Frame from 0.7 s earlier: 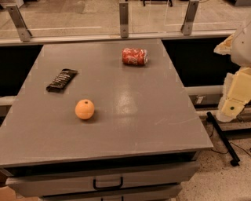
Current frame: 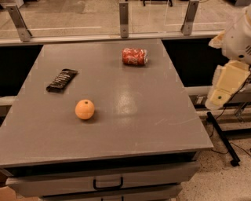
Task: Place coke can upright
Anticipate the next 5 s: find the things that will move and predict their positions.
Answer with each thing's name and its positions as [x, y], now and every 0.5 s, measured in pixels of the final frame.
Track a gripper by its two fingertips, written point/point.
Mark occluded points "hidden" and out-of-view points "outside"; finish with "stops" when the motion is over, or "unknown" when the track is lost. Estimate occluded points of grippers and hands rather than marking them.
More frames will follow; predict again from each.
red coke can: [135, 57] [135, 57] [135, 57] [135, 57] [135, 57] [135, 57] [136, 56] [136, 56] [137, 55] [138, 46] [142, 42]
robot gripper: [211, 106]/[210, 44] [184, 86]/[188, 41] [157, 65]/[165, 38] [141, 61]/[150, 37] [131, 62]/[140, 40] [125, 64]/[134, 42] [124, 64]/[132, 45] [126, 63]/[132, 47] [128, 61]/[132, 49] [129, 52]/[132, 40] [132, 47]/[134, 36]

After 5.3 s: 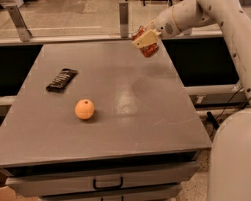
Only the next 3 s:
red coke can: [145, 42] [147, 49] [148, 56] [149, 61] [151, 65] stops
robot gripper: [135, 45]/[135, 35] [137, 51]/[138, 40] [139, 58]/[141, 46] [141, 64]/[143, 50] [141, 71]/[145, 53] [153, 75]/[159, 48] [165, 79]/[173, 44]

